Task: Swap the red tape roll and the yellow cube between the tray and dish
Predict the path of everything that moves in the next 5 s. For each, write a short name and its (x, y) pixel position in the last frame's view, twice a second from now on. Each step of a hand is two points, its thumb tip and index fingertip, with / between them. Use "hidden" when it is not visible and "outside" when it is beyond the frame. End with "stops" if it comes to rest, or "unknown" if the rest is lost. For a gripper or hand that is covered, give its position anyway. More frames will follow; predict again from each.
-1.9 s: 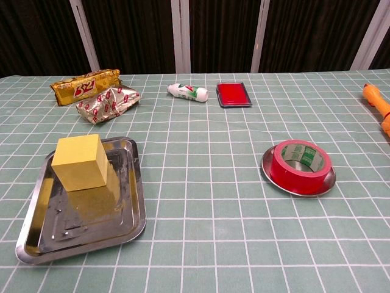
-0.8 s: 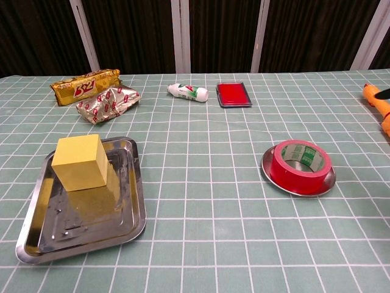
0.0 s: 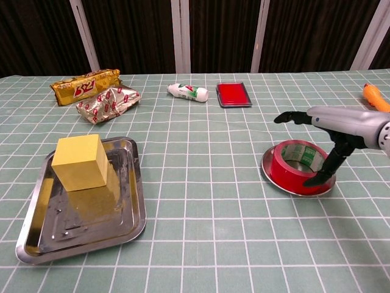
red tape roll: (300, 167) (300, 167) (296, 163) (272, 136) (233, 133) (213, 144) stops
yellow cube: (81, 162) (81, 162) (81, 162) (81, 162) (81, 162) (81, 162) (81, 162) (81, 162) (83, 160) (91, 159) (110, 115)
left robot hand: outside outside outside outside outside outside outside (0, 168)/(30, 107) (53, 183)/(84, 128) (83, 175)/(110, 137) (106, 132)/(127, 85)
right robot hand: (304, 184)/(275, 121) (308, 187)/(280, 131) (299, 183)/(275, 135) (273, 155)/(253, 110) (231, 150)/(216, 104) (236, 156)/(217, 99) (340, 155)/(311, 82) outside outside outside outside

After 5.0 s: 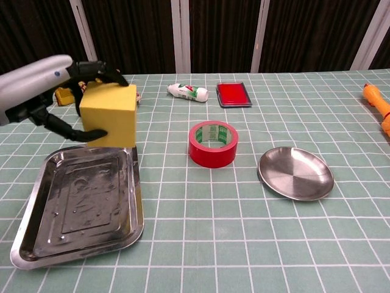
red tape roll: (213, 144) (213, 144) (213, 144) (213, 144) (213, 144) (213, 144) (213, 144) (213, 145) (216, 126) (120, 114) (79, 155)
yellow cube: (110, 115) (200, 154) (209, 182) (211, 193) stops
left robot hand: (106, 132)/(127, 85) (192, 175)/(220, 125) (198, 206)/(228, 154) (191, 191)/(223, 129) (200, 148)/(228, 92) (211, 151)/(235, 104) (207, 166)/(236, 118) (214, 166)/(238, 125) (224, 145)/(239, 108) (123, 135)/(149, 93) (77, 177)/(113, 128)

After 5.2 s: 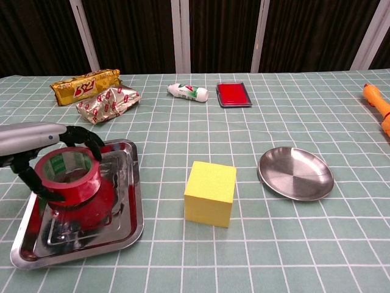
yellow cube: (210, 193) (210, 193) (210, 193) (210, 193) (210, 194) (211, 196) (244, 159) (294, 149) (303, 164) stops
right robot hand: outside outside outside (262, 213)/(228, 127) (210, 218)/(188, 143) (208, 211)/(193, 153) (238, 167)/(227, 120) (292, 153)/(279, 111) (305, 164)/(289, 123) (303, 161)/(291, 97) outside

